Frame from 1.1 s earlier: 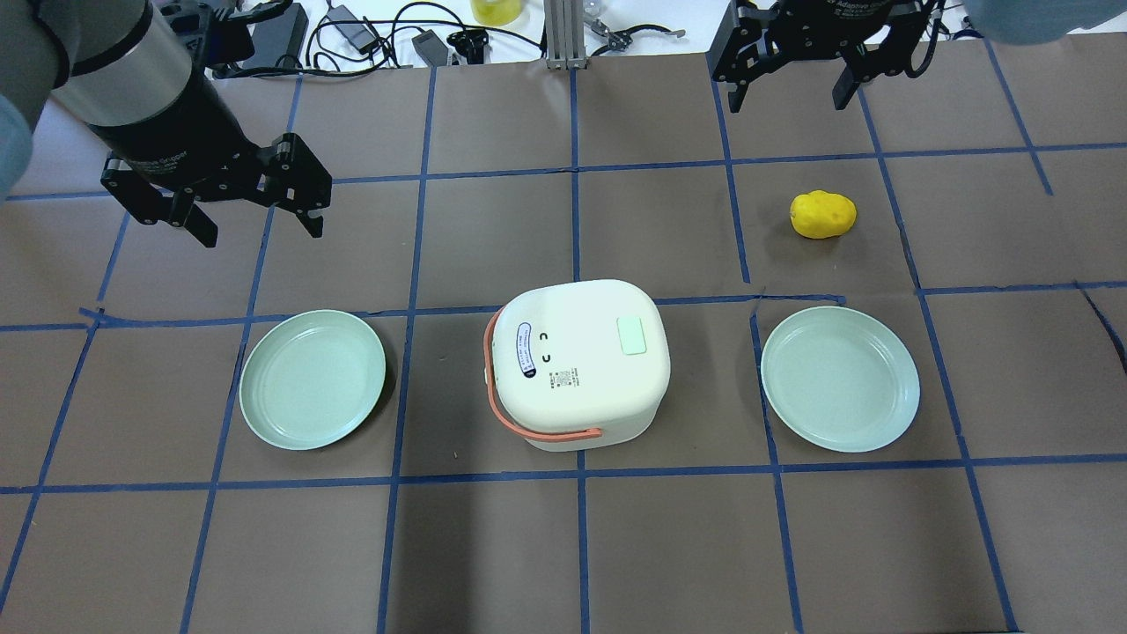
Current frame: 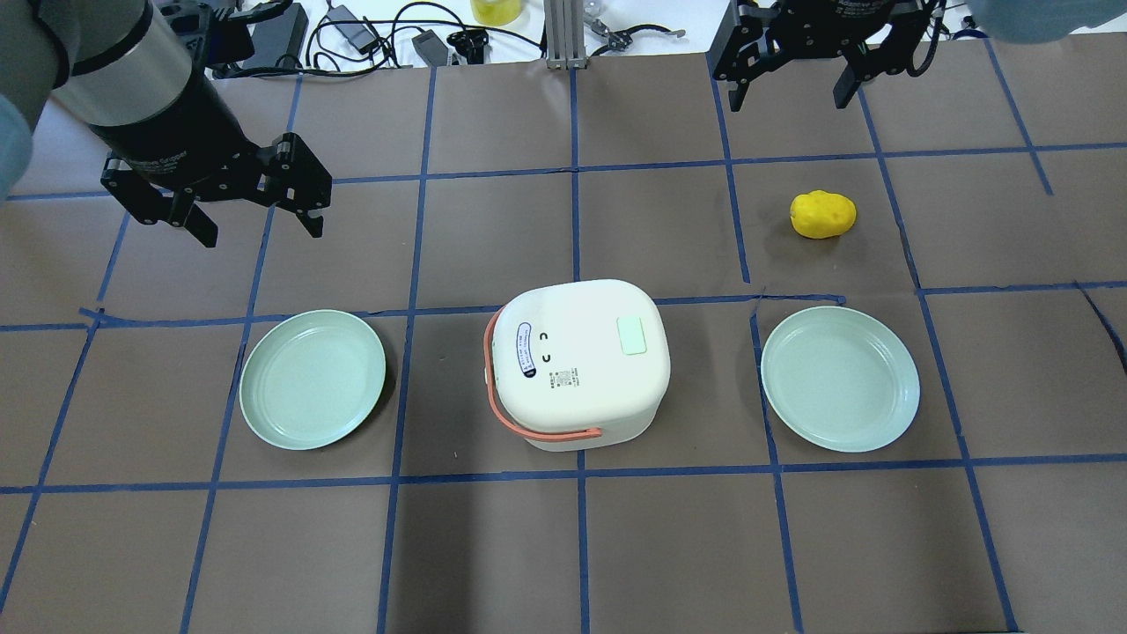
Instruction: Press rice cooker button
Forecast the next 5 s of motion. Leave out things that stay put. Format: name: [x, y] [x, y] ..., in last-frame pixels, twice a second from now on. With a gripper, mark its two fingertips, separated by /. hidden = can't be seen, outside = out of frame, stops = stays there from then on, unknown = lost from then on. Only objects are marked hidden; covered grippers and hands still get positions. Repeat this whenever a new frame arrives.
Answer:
white rice cooker lid: [579, 352] [579, 352] [579, 352] [579, 352] [579, 352] [579, 352] [576, 350] [567, 341] [557, 333] [532, 327] [493, 326]
robot's right gripper: [738, 103]/[834, 100] [738, 103]/[835, 100] [736, 111]/[820, 109] [714, 179]/[714, 179] [660, 279]/[660, 279] [635, 328]/[635, 328] [633, 340]/[633, 340] [631, 333]/[631, 333] [630, 296]/[688, 287] [689, 206]/[781, 192] [748, 145]/[844, 136]

